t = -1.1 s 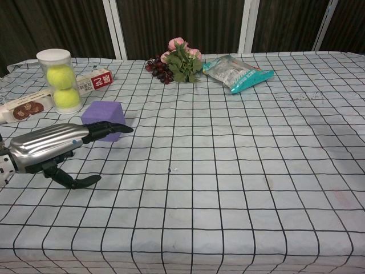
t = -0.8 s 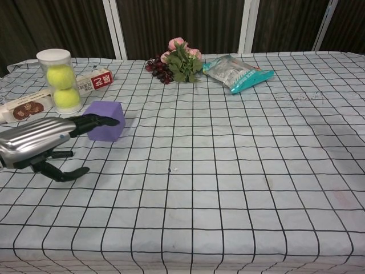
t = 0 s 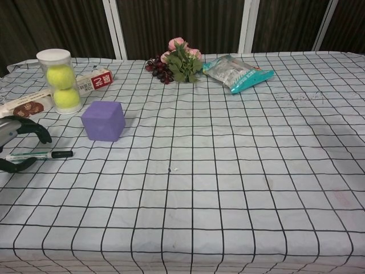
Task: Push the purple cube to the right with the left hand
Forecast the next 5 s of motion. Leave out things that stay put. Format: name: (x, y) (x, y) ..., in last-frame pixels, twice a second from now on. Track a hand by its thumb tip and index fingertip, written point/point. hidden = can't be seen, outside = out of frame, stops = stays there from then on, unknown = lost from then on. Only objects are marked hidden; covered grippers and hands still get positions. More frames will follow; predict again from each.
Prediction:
purple cube: (103, 121) (103, 121) (103, 121) (103, 121) (103, 121) (105, 121) (118, 121) (141, 123) (164, 127) (175, 128) (176, 128)
green and white marker with black cap: (39, 156) (39, 156) (39, 155) (22, 126) (17, 90) (35, 103) (69, 115) (93, 118) (115, 124) (109, 118) (68, 131)
left robot hand: (36, 159)/(51, 142) (38, 159)/(48, 148) (38, 159)/(44, 151) (19, 130)/(25, 121) (15, 93)/(19, 85) (37, 105)/(42, 98) (74, 117)/(80, 110) (96, 120)/(102, 114) (116, 127)/(122, 120) (110, 121)/(115, 114) (68, 134)/(73, 126)

